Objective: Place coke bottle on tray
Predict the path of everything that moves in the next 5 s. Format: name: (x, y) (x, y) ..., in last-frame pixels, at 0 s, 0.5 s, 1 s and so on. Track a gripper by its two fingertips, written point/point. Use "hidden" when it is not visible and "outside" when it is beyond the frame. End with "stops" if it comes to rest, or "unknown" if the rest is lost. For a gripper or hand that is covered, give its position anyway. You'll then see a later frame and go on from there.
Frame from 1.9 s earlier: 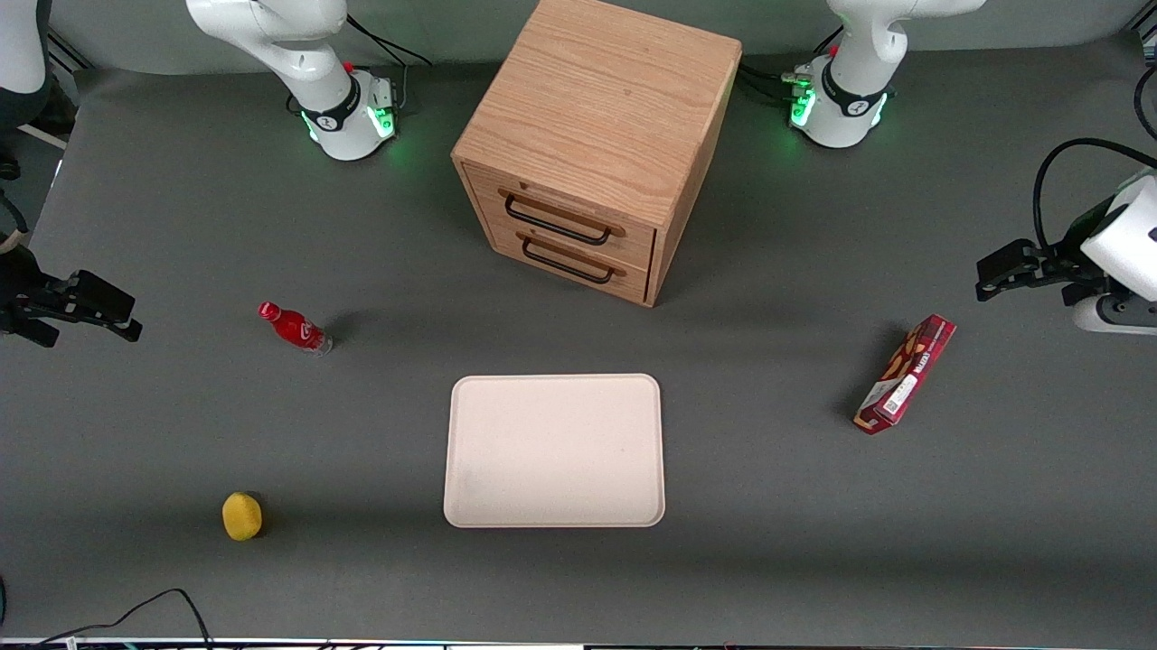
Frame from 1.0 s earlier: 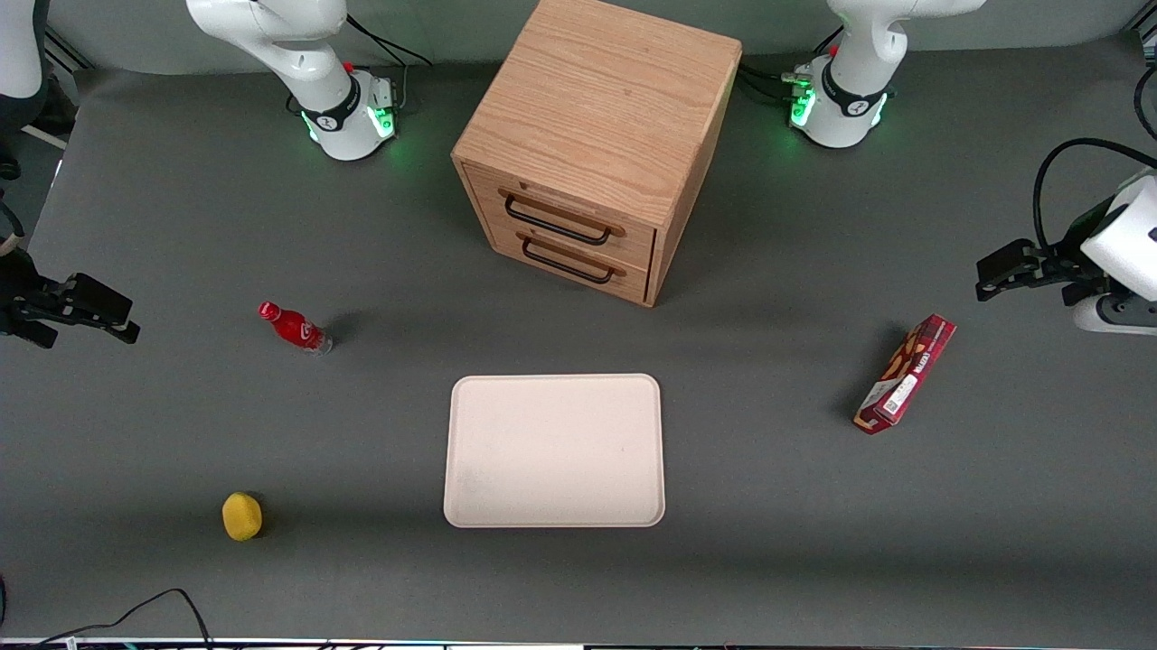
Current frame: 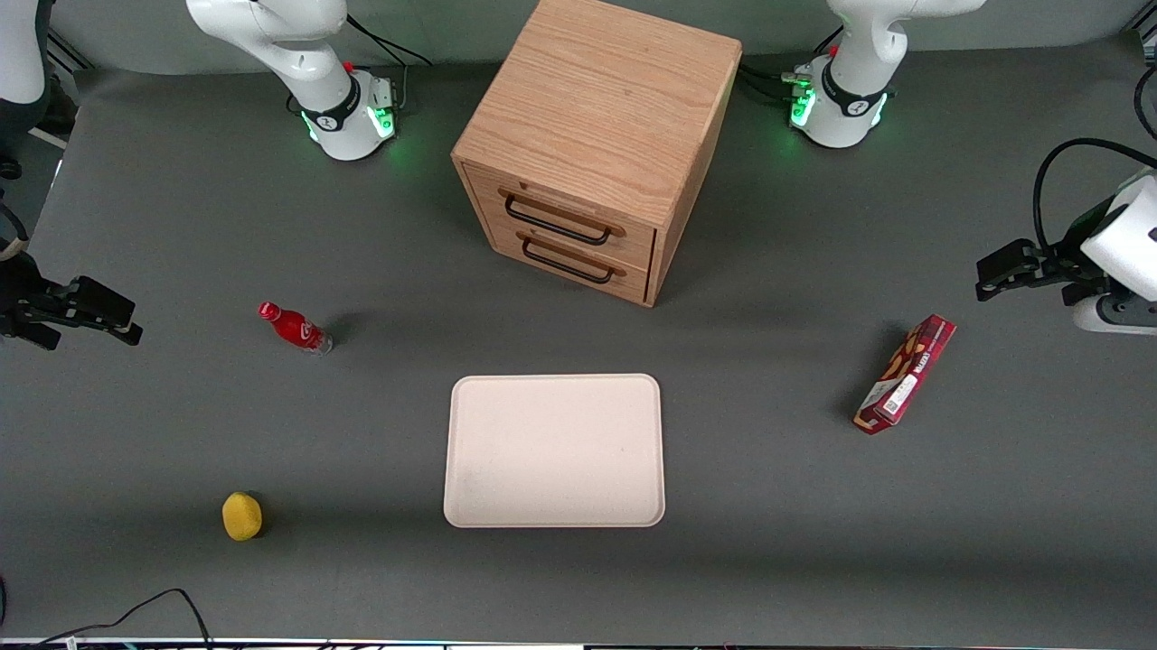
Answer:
red coke bottle: (298, 329) (298, 329) (298, 329) (298, 329) (298, 329) (298, 329) (300, 329) (323, 347) (360, 379) (402, 415) (436, 446)
gripper: (61, 344)/(137, 340) (66, 341)/(141, 336) (102, 337)/(171, 332) (179, 330)/(238, 326) (224, 323)/(273, 318) (254, 319)/(291, 315) (269, 317)/(292, 315) (269, 318)/(286, 317) (286, 343)/(305, 341) (370, 405)/(390, 403) (436, 449)/(455, 448)

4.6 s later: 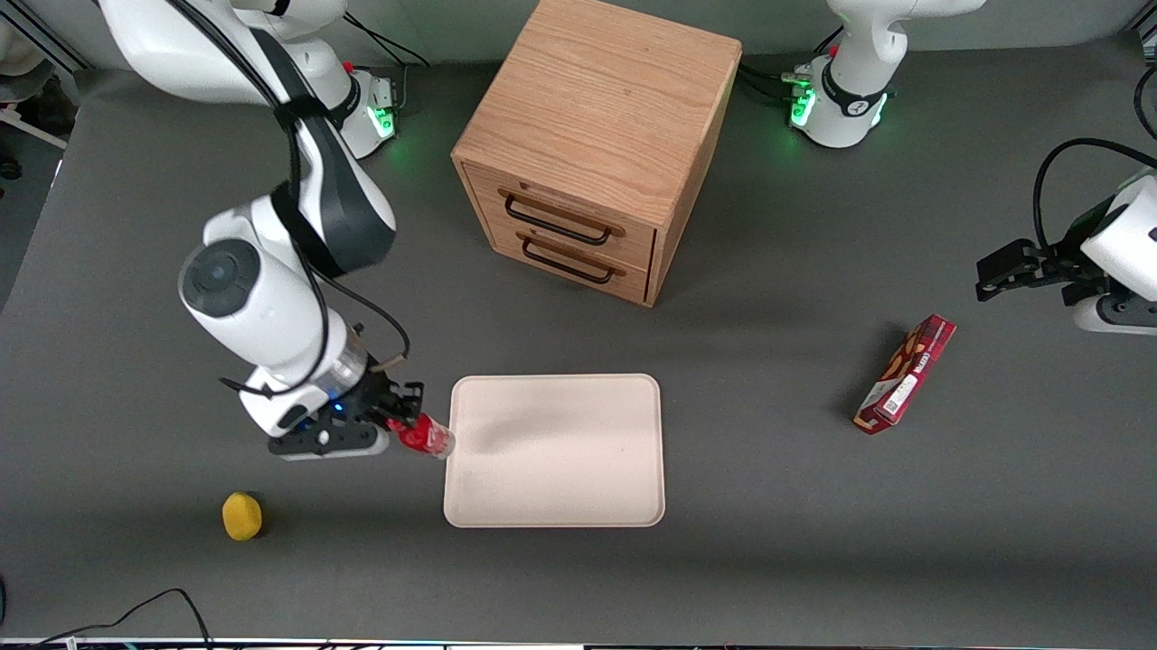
red coke bottle: (421, 433) (442, 451) (463, 469) stops
gripper: (391, 425)/(411, 423) (443, 451)/(462, 451) (434, 463)/(453, 463) (435, 468)/(459, 468) (405, 468)/(463, 467) (334, 426)/(398, 429) (259, 380)/(325, 387) (158, 347)/(225, 352) (57, 299)/(132, 297) (57, 284)/(133, 282) (53, 285)/(129, 284)

